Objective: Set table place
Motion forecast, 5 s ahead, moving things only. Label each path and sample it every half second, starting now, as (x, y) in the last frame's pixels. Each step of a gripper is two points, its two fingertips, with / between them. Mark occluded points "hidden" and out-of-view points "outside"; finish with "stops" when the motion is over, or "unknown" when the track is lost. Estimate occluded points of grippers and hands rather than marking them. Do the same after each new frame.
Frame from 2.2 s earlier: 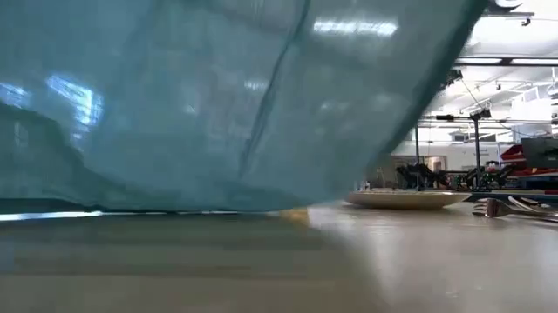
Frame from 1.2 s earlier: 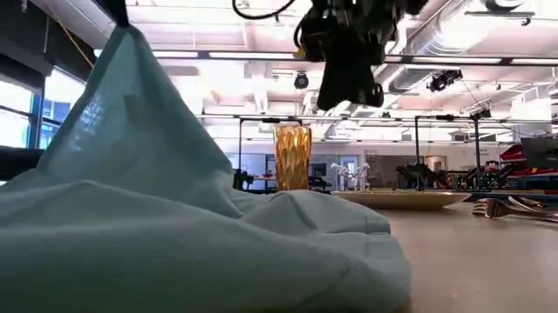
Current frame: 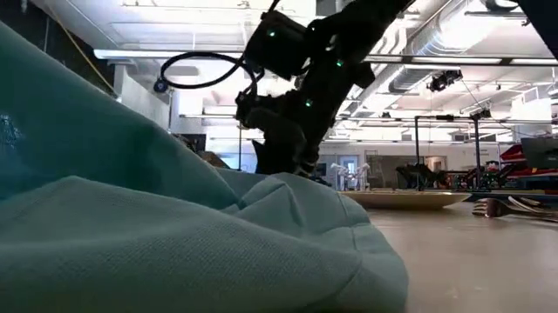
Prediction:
light blue cloth napkin: (166, 213) (175, 186) (190, 154) (239, 186) (253, 216) (253, 216) (279, 235) stops
left gripper: outside outside outside (114, 90)/(120, 88) (89, 99)/(98, 97) (0, 196)/(9, 196) outside outside (112, 174)/(127, 176) (129, 183)/(155, 178) (148, 178)/(163, 178)
right gripper: (260, 180)/(277, 183) (288, 101)/(299, 102) (357, 99)/(368, 99) (352, 125)/(359, 126) (361, 95)/(374, 104) (430, 217)/(445, 217) (554, 235)/(556, 235) (454, 105)/(461, 103) (375, 73)/(383, 79) (362, 75)/(369, 79) (360, 81)/(367, 86)

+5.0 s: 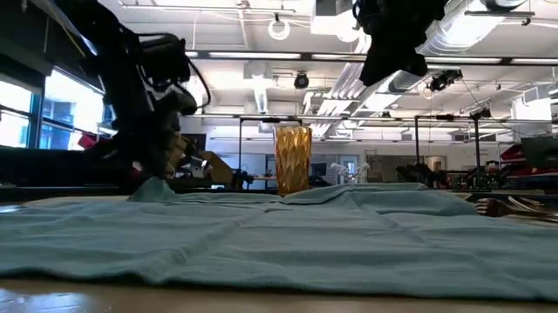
light blue cloth napkin: (279, 235) (275, 222) (277, 225) (279, 228) (279, 228) (279, 228) (279, 228) (279, 230) (279, 240) (279, 250) (283, 249)
round woven placemat: (139, 205) (139, 205) (139, 205) (139, 205) (139, 205) (139, 205) (139, 205) (139, 205) (129, 211) (118, 217) (118, 217)
left gripper: (148, 178)/(163, 178) (169, 159)/(173, 158) (130, 149)/(160, 152) (92, 139)/(146, 146) outside outside outside outside outside outside outside
right gripper: (360, 81)/(367, 86) (367, 84)/(374, 90) (371, 137)/(380, 140) (375, 190)/(386, 191) (404, 136)/(428, 141) (457, 91)/(507, 100) (464, 124)/(523, 150) (534, 261)/(556, 259) outside outside outside

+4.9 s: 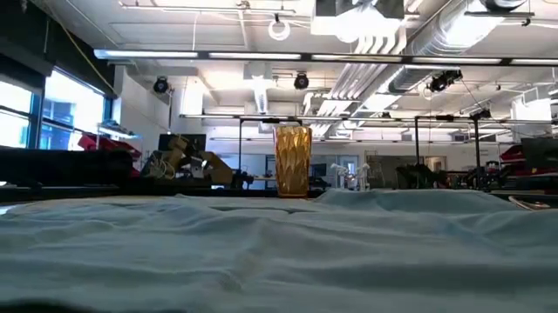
light blue cloth napkin: (279, 250) (297, 241) (289, 244) (289, 231) (326, 157) (299, 136) (281, 143) (275, 191) (269, 196) (269, 203) (279, 221)
round woven placemat: (118, 217) (118, 217) (118, 217) (118, 217) hidden hidden (96, 230) stops
left gripper: outside outside outside outside outside outside outside (123, 105)/(130, 103) (112, 113)/(119, 111) (97, 113)/(105, 111) (76, 113)/(84, 111)
right gripper: outside outside (556, 45)/(556, 48) outside outside outside outside (446, 130)/(455, 130) (430, 146)/(438, 146) (427, 140)/(436, 140) (445, 110)/(455, 110)

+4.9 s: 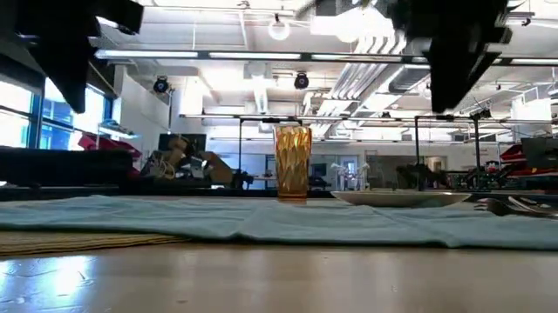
light blue cloth napkin: (279, 221) (279, 221) (279, 221) (279, 221) (270, 218) (223, 207) (214, 204) (318, 226) (344, 232) stops
round woven placemat: (96, 230) (96, 230) (96, 229) (96, 228) (98, 225) (107, 211) (109, 209) (122, 204) stops
left gripper: (76, 113)/(84, 111) outside outside outside (149, 198)/(159, 198) (147, 195)/(158, 194) (146, 195)/(157, 193) (143, 195)/(151, 195) (145, 172)/(151, 172) (118, 165)/(127, 164) (85, 171)/(100, 170)
right gripper: (435, 112)/(446, 111) (486, 100)/(494, 103) (428, 140)/(440, 146) (370, 179)/(385, 190) (338, 211)/(356, 222) (408, 208)/(425, 212) (329, 213)/(343, 215) (508, 222)/(510, 225) (556, 214)/(556, 218) (556, 202)/(556, 207) (556, 196)/(556, 200)

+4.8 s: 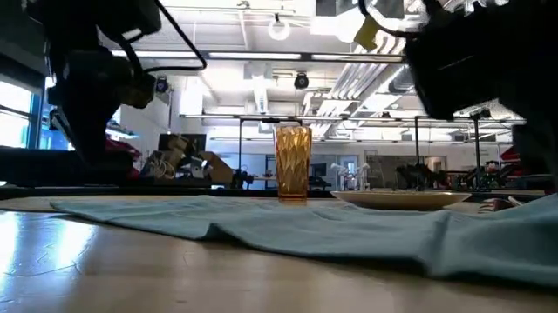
light blue cloth napkin: (349, 231) (349, 231) (349, 231) (334, 229) (280, 215) (145, 170) (149, 174) (153, 178) (153, 161) (212, 146) (238, 137)
left gripper: (89, 169)/(101, 167) (76, 180)/(94, 179) (49, 213)/(67, 212) (78, 125)/(90, 124) (65, 36)/(77, 36) (31, 0)/(42, 0) outside outside outside outside outside
right gripper: (556, 196)/(556, 200) outside outside outside (509, 171)/(511, 175) (294, 176)/(306, 180) (208, 94)/(216, 102) (122, 13)/(127, 23) (125, 13)/(131, 25) outside outside

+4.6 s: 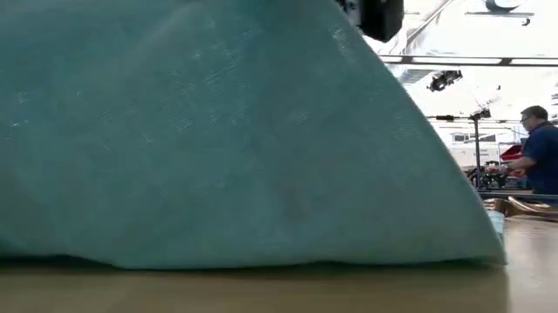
light blue cloth napkin: (227, 143) (241, 136) (255, 128) (272, 120) (252, 104) (225, 88) (203, 91) (186, 107) (174, 136) (148, 174) (156, 169)
left gripper: outside outside outside outside outside outside outside outside outside (19, 57)/(26, 49) (65, 95)/(76, 88)
right gripper: outside outside outside outside outside outside outside (257, 5)/(265, 10) outside (262, 112)/(273, 114) (272, 114)/(282, 114)

